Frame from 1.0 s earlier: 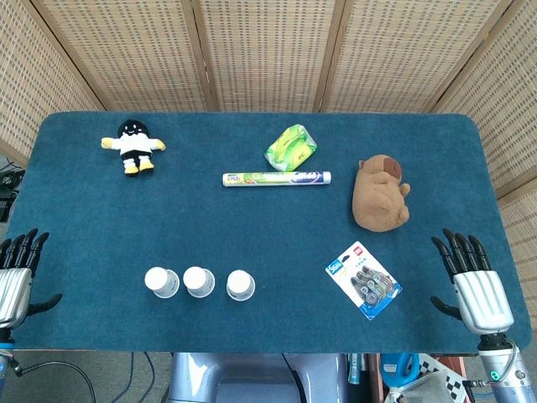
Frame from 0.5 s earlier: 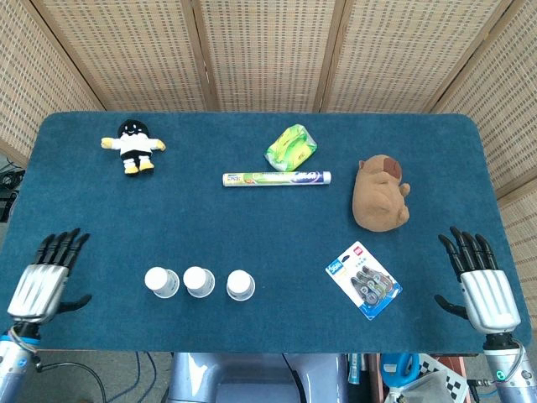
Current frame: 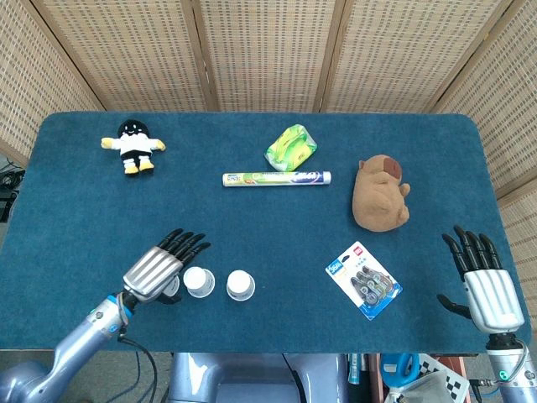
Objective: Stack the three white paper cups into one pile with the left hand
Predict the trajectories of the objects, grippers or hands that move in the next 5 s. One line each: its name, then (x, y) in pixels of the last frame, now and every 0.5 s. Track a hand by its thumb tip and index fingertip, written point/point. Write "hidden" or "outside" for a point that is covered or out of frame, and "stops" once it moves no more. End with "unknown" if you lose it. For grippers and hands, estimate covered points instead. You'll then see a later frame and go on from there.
white paper cup: (241, 285) (241, 285) (241, 285) (242, 285) (239, 272) (205, 268) (192, 274) (193, 277) (198, 281) stops
left robot hand: (180, 299)/(211, 244) (218, 298)/(248, 251) (232, 297)/(253, 265) (237, 297)/(253, 270) (232, 287)/(248, 257) (201, 283)/(210, 253) (187, 289)/(197, 260) (175, 294)/(189, 253) (154, 301)/(174, 242) (152, 300)/(167, 254) (159, 290)/(167, 261)

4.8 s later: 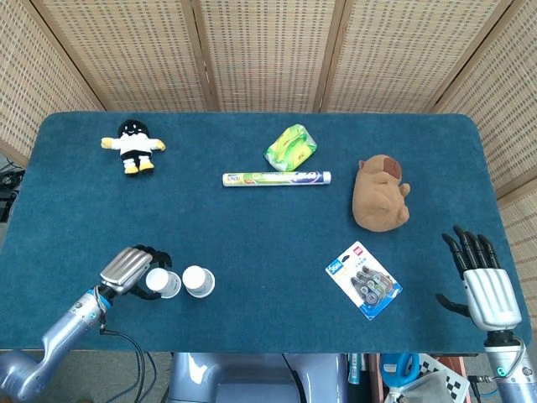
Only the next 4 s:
white paper cup: (164, 283) (158, 269) (172, 271) (186, 273) (191, 270) (194, 274) (197, 280) stops
left robot hand: (160, 296)/(171, 265) (156, 282)/(162, 254) (169, 286)/(177, 257) (180, 289)/(193, 254) (181, 295)/(202, 238) (181, 309)/(204, 248) (182, 319)/(207, 257) (137, 299)/(143, 238) (74, 277)/(55, 217)

